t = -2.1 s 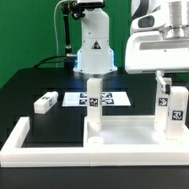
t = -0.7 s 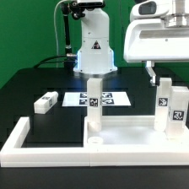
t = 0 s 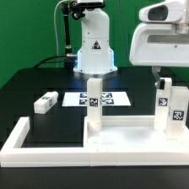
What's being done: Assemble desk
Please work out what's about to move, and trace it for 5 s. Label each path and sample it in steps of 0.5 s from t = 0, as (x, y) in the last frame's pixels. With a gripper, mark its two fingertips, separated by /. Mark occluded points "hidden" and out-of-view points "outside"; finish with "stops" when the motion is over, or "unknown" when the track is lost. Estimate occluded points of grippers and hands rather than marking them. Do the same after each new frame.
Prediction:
gripper: (165, 88)/outside (168, 98)/outside (176, 98)/outside (173, 97)/(184, 101) (174, 97)/(182, 102) (165, 99)/outside (160, 101)/outside (167, 104)/outside (172, 104)/(187, 106) (174, 103)/(179, 107) (176, 97)/outside

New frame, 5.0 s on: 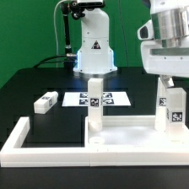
gripper: (176, 97)/outside (168, 95)/outside (169, 102)/outside (172, 102)/(187, 103) (172, 101)/(179, 105) (173, 100)/(183, 104) (163, 102)/outside (154, 105)/(187, 102) (163, 104)/(178, 104) (170, 104)/(180, 108) (175, 103)/(177, 108)

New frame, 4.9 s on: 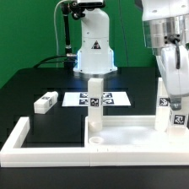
white square tabletop: (139, 136) (139, 136) (139, 136) (139, 136) (139, 136) (130, 132) (128, 131) (128, 133) stops
white table leg: (178, 119) (177, 119) (177, 119) (177, 119) (175, 117) (168, 119) (167, 120) (166, 119) stops
white table leg: (96, 105) (96, 105) (96, 105) (96, 105) (96, 105) (96, 96) (95, 96) (95, 100) stops
gripper: (174, 103)/(176, 108) (174, 102)/(177, 110) (175, 104)/outside (160, 107)/outside (168, 107)/(182, 109) (158, 107)/(163, 112) (169, 107)/(165, 113) (172, 105)/(166, 115) (171, 100)/(175, 113) (167, 100)/(187, 110) (154, 104)/(186, 109)

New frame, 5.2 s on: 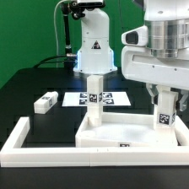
white square tabletop: (128, 133) (128, 133) (128, 132) (126, 128) (123, 127) (118, 130) stops
white table leg: (166, 119) (167, 119) (168, 119) (165, 119) (160, 119) (152, 118) stops
white table leg: (95, 100) (95, 100) (95, 98) (97, 92) (98, 89) (95, 95) stops
white table leg: (162, 105) (162, 104) (163, 103) (163, 102) (162, 102) (159, 104) stops
gripper: (159, 104)/(181, 109) (166, 105)/(176, 109) (168, 104)/(172, 110) (171, 105)/(168, 110) (170, 105)/(167, 110) (159, 87)/(156, 96) (144, 78)/(143, 86) (125, 77)/(128, 83) (94, 71)/(107, 73) (73, 83)/(94, 84) (53, 93)/(77, 94)

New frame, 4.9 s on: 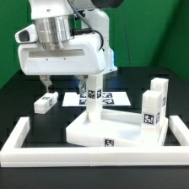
white table leg: (46, 102) (46, 102) (46, 102) (46, 102) (46, 102) (47, 102) (49, 99) (51, 90) (52, 81) (54, 75) (55, 73)
gripper: (53, 93)/(77, 94) (41, 95)/(64, 95) (25, 95)/(48, 97) (25, 100)/(44, 103) (29, 104)/(48, 107) (34, 105)/(46, 107) (36, 105)/(44, 107) (35, 95)/(44, 96) (34, 88)/(44, 88) (42, 59)/(55, 59) (40, 57)/(54, 57)

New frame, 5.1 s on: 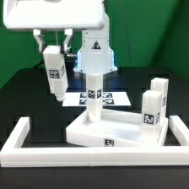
white table leg: (94, 97) (94, 97) (94, 97) (94, 97) (94, 97) (91, 96) stops
white table leg: (158, 104) (158, 104) (158, 104) (158, 104) (157, 104) (154, 103) stops
white table leg: (56, 73) (53, 73) (63, 85) (73, 96) (76, 103) (76, 106) stops
gripper: (45, 54)/(59, 54) (46, 50)/(60, 50) (58, 60)/(72, 60) (66, 73)/(79, 74) (70, 81)/(83, 82) (70, 85)/(83, 87) (66, 85)/(87, 87) (62, 85)/(91, 88) (63, 84)/(92, 85) (67, 91)/(95, 91) (66, 93)/(85, 93)

